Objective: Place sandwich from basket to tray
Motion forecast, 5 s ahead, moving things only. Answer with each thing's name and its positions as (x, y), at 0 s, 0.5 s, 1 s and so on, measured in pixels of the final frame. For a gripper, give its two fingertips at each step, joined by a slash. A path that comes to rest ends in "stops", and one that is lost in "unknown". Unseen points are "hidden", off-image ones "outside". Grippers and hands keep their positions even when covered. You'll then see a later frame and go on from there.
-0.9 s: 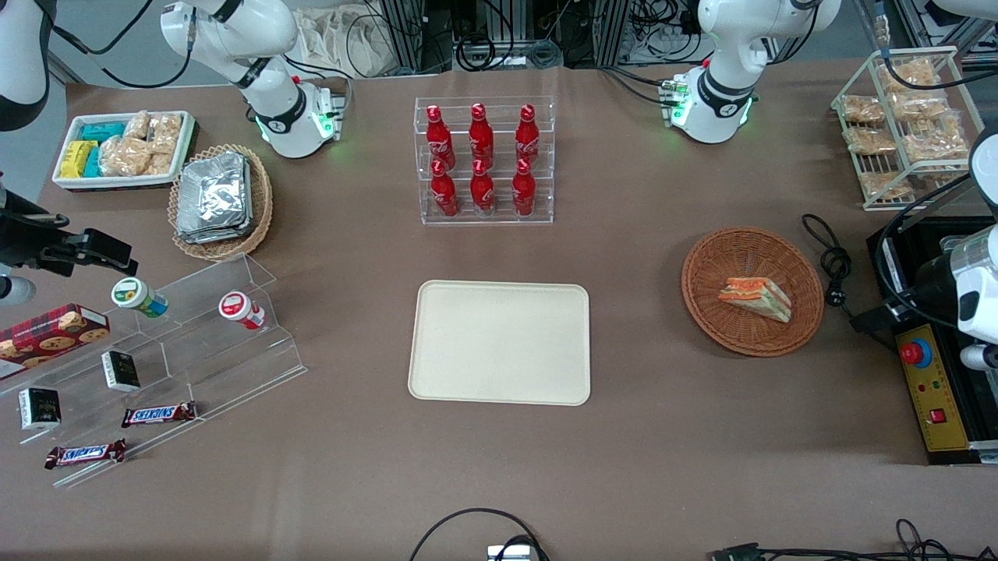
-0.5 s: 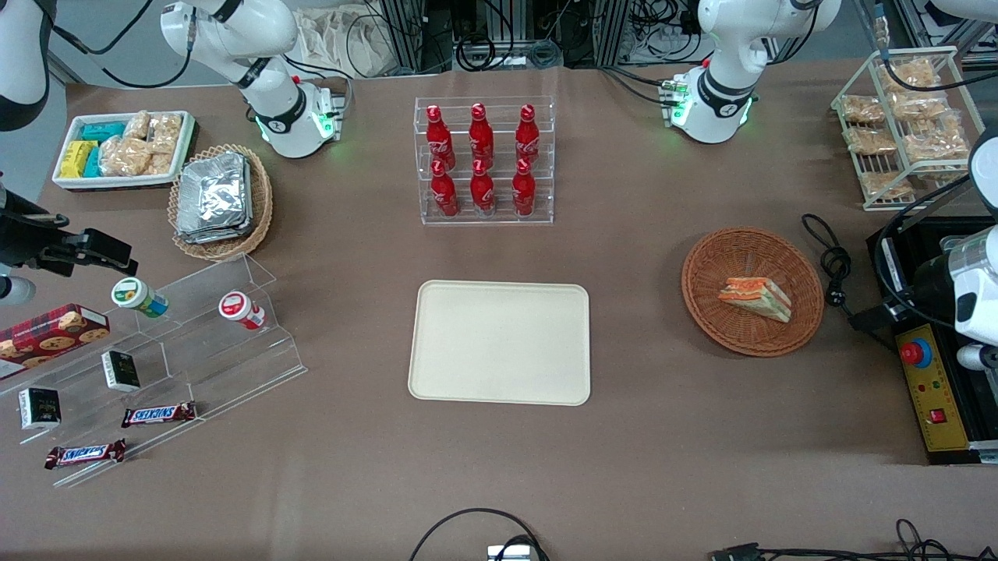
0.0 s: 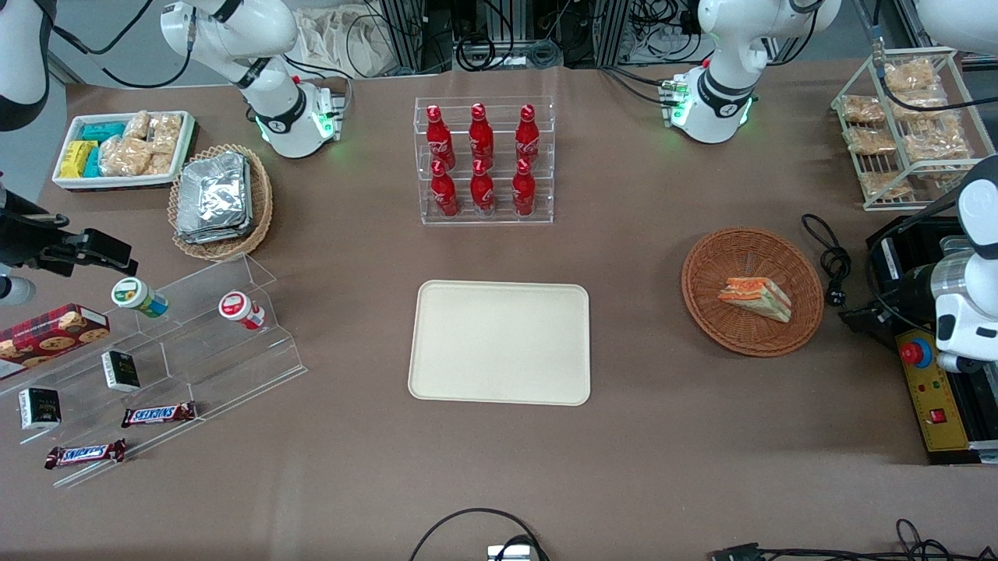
wrapped triangular sandwich: (756, 298) (756, 298) (756, 298) (756, 298) (756, 298) (756, 298) (770, 299) (700, 314) (582, 331) hidden hidden
gripper: (843, 316)/(885, 287) (814, 320)/(830, 278) (775, 315)/(779, 272) (757, 310)/(761, 269) (756, 312)/(760, 272) (753, 306)/(755, 285) (771, 296)/(774, 287) (704, 307)/(711, 300) (569, 323)/(577, 319) (538, 326)/(546, 324) (559, 328)/(567, 328)

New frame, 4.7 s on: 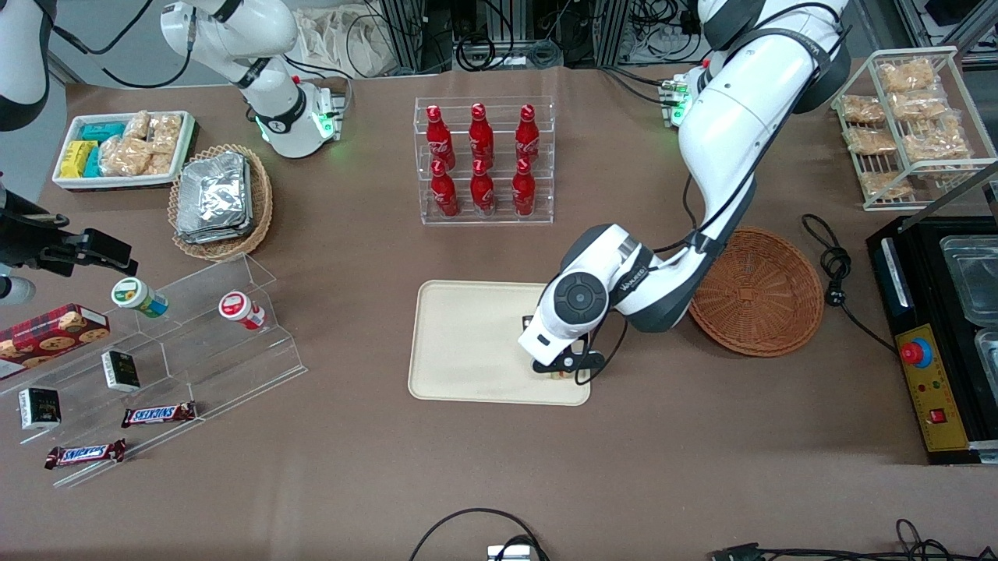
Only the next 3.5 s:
gripper: (549, 326)/(558, 325) (559, 329)/(571, 330) (568, 337)/(611, 334) (649, 318)/(700, 308) (708, 270)/(758, 258) (783, 253)/(839, 242) (812, 276)/(867, 265) (812, 279)/(867, 267)

